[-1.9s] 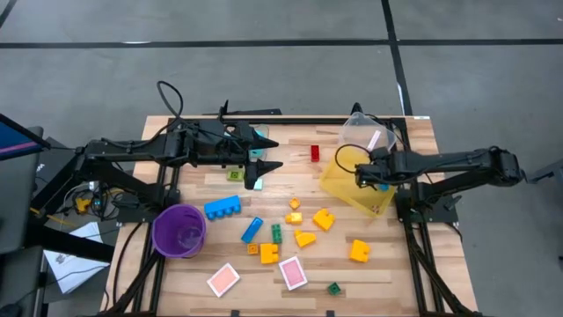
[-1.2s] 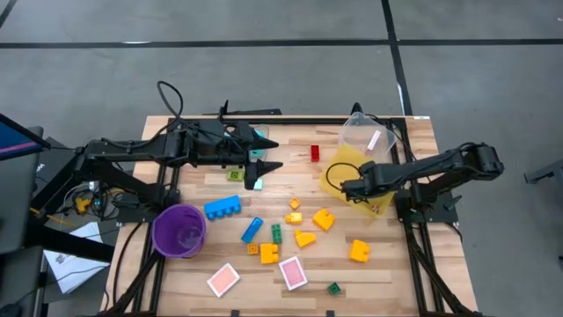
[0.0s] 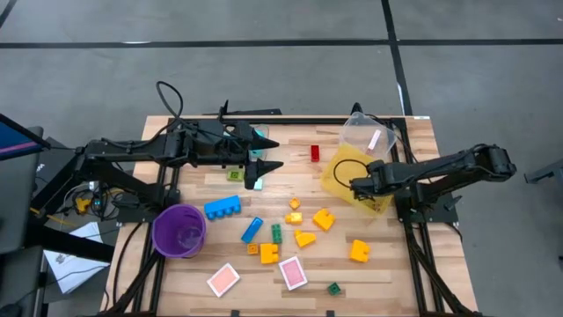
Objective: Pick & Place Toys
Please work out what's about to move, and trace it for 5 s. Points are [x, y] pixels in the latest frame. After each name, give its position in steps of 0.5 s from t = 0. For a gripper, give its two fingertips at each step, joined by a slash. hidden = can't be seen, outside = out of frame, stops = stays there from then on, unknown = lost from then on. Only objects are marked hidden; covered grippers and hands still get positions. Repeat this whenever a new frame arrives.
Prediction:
robot's left gripper: [280, 145]/[284, 163] [280, 145]/[284, 163] [280, 145]/[284, 163] [280, 145]/[284, 163] [280, 145]/[284, 163] [280, 145]/[284, 163] [278, 138]/[284, 155] [276, 140]/[283, 157] [268, 167]/[278, 179] [262, 194]/[274, 204] [228, 189]/[237, 205]
robot's right gripper: [379, 186]/[379, 186] [381, 184]/[381, 184] [386, 181]/[386, 181] [388, 181]/[388, 181] [385, 181]/[385, 181] [368, 157]/[368, 157] [371, 124]/[374, 123] [372, 126]/[382, 120] [373, 123]/[382, 117] [385, 119]/[392, 113] [399, 121]/[402, 113]

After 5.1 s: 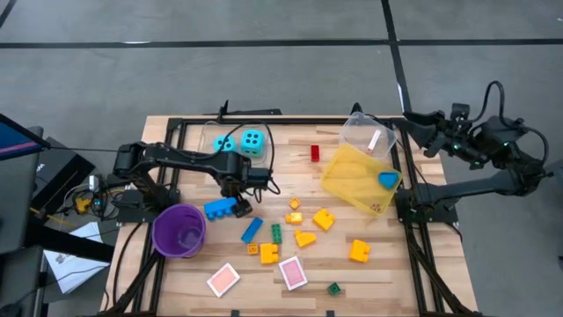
long blue studded block: [223, 208] [223, 208] [223, 208] [223, 208] [225, 207] [240, 193] [271, 144] [288, 130] [298, 123] stops
robot's left gripper: [227, 189]/[236, 207] [227, 186]/[235, 207] [219, 195]/[226, 215] [223, 199]/[228, 217] [227, 202]/[230, 214] [243, 191]/[249, 202] [272, 133]/[280, 135] [290, 121]/[297, 121] [297, 114]/[304, 115] [300, 118]/[305, 117] [301, 121]/[306, 119]
robot's right gripper: [399, 122]/[402, 114] [399, 122]/[401, 114] [401, 118]/[403, 110] [401, 117]/[403, 110] [401, 117]/[403, 110] [400, 118]/[402, 111] [357, 139]/[365, 129] [319, 148]/[329, 134] [302, 141]/[313, 126] [300, 134]/[313, 120] [300, 133]/[312, 121]

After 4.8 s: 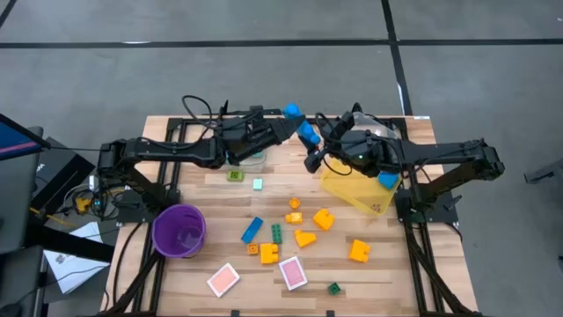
yellow plastic container: [361, 180] [361, 180] [361, 180] [361, 180] [361, 180] [361, 180] [360, 180] [360, 181] [357, 182] [346, 185] [346, 184]
long blue studded block: [302, 124] [302, 124] [319, 123] [343, 145] [352, 172] [351, 180] [349, 180] [346, 181] [341, 182] [336, 187] [335, 188]
small blue block: [388, 180] [388, 180] [388, 180] [388, 180] hidden [388, 180] [388, 179] [387, 179] [374, 178] [324, 175] [325, 178]
square yellow block: [324, 219] [324, 219] [324, 219] [324, 219] [324, 219] [324, 219] [324, 219] [324, 219] [325, 225] [330, 256] [335, 268]
robot's left gripper: [301, 120]/[306, 118] [301, 122]/[306, 119] [298, 124]/[306, 124] [281, 115]/[292, 123] [276, 114]/[286, 123] stops
robot's right gripper: [299, 135]/[312, 120] [302, 132]/[308, 125] [321, 126]/[328, 121] [346, 155]/[352, 149] [354, 184]/[358, 179] [350, 190]/[354, 184] [350, 187]/[353, 182] [347, 188]/[350, 182] [342, 190]/[345, 184] [338, 193]/[346, 181] [336, 181]/[346, 171]

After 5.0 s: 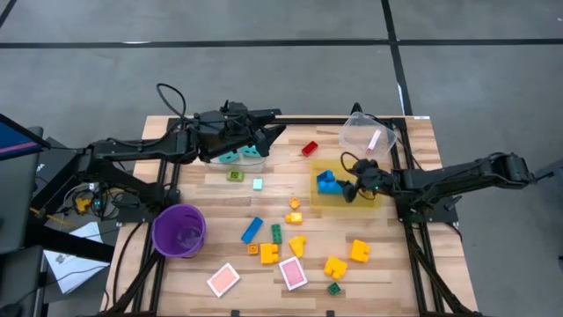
yellow plastic container: [346, 184] [347, 184] [347, 183] [348, 183] [349, 180] [350, 175] stops
long blue studded block: [335, 188] [336, 188] [337, 187] [338, 185] [338, 182] [340, 175] [340, 171] stops
small blue block: [325, 178] [326, 177] [327, 176] [328, 175] [330, 171] [334, 164] [337, 158] stops
robot's left gripper: [276, 116]/[286, 125] [276, 116]/[286, 125] [276, 117]/[286, 126] [277, 118]/[287, 128] [277, 119]/[287, 129] [278, 121]/[287, 131] [278, 123]/[288, 133] [280, 126]/[288, 136] [280, 122]/[289, 134] [285, 129]/[291, 143] [288, 139]/[291, 155]
robot's right gripper: [336, 181]/[346, 171] [357, 176]/[368, 175] [355, 170]/[358, 171] [344, 164]/[345, 164] [348, 158]/[348, 159] [355, 154]/[355, 154] [359, 152]/[359, 152] [347, 148]/[347, 148] [347, 153]/[347, 153] [349, 176]/[349, 176] [352, 182]/[351, 179]

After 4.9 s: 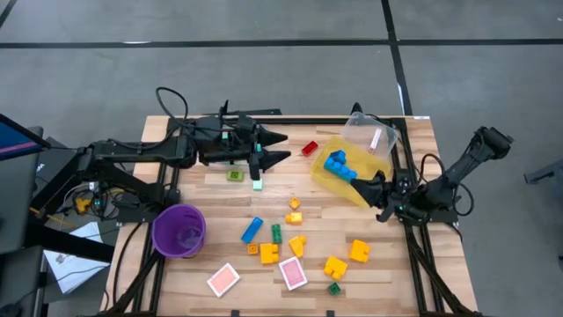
robot's left gripper: [288, 138]/[291, 153] [285, 132]/[289, 148] [282, 125]/[289, 141] [282, 126]/[289, 141] [283, 136]/[289, 154] [274, 167]/[279, 186] [256, 189]/[264, 211] [243, 211]/[258, 225] [243, 220]/[259, 232] [244, 224]/[259, 236] [251, 228]/[257, 233]
robot's right gripper: [351, 182]/[351, 181] [353, 182]/[352, 176] [359, 179]/[357, 172] [359, 180]/[357, 172] [359, 179]/[357, 172] [361, 180]/[358, 173] [368, 177]/[363, 170] [368, 179]/[363, 171] [375, 177]/[369, 169] [377, 180]/[369, 171] [378, 182]/[370, 173]

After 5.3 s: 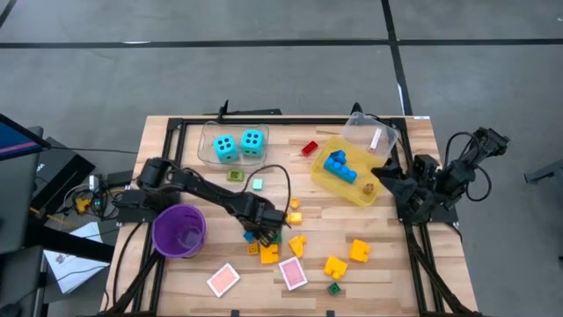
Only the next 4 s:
flat blue brick: [253, 230] [265, 225] [278, 220] [280, 225] [282, 224] [281, 222] [305, 211] [345, 195] [363, 179]
robot's left gripper: [254, 226]/[258, 231] [276, 213]/[279, 219] [285, 214]/[285, 219] [283, 225]/[282, 229] [286, 224]/[284, 228] [287, 223]/[284, 227] [284, 214]/[278, 218] [280, 204]/[271, 210] [297, 186]/[289, 199]
robot's right gripper: [381, 180]/[372, 171] [358, 200]/[356, 186] [322, 210]/[320, 194] [300, 222]/[295, 206] [292, 224]/[286, 208] [292, 222]/[290, 218] [306, 218]/[305, 215] [352, 195]/[353, 192] [366, 180]/[368, 179]

